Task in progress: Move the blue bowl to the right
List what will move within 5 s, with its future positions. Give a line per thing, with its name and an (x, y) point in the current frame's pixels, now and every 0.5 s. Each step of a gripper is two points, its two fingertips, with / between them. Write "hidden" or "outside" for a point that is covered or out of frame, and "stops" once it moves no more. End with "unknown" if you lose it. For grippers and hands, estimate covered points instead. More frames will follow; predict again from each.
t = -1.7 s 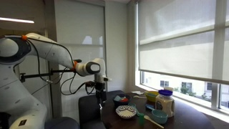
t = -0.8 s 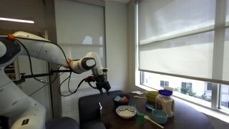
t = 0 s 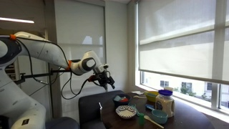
gripper: (114, 88)/(107, 89) (114, 92)/(106, 92) (115, 93)/(107, 94) (116, 94)/(110, 95) (114, 96)/(113, 96) (115, 97)/(112, 97) (118, 98)/(113, 99) (117, 99)/(114, 99) (115, 97)/(115, 97) (112, 98)/(112, 98) (113, 97)/(112, 97)

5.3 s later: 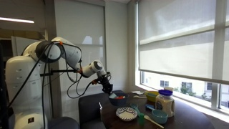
dark blue bowl: (118, 99) (117, 98) (121, 100) (126, 104) (131, 109) (150, 118) (172, 121) (178, 124) (183, 127) (187, 127) (188, 123)
gripper: (112, 96)/(111, 96) (111, 94)/(110, 94) (115, 96)/(115, 97) (121, 98)/(121, 98) (122, 99)/(122, 99) (139, 110)/(138, 110) (151, 112)/(150, 112) (145, 118)/(144, 118) (156, 125)/(155, 125) (174, 124)/(173, 124) (168, 116)/(167, 116)

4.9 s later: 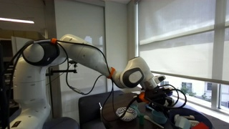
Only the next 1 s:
dark blue bowl: (189, 123) (185, 125) (181, 128)
gripper: (170, 116)/(169, 117) (165, 118)/(164, 118) (165, 124)/(163, 124)

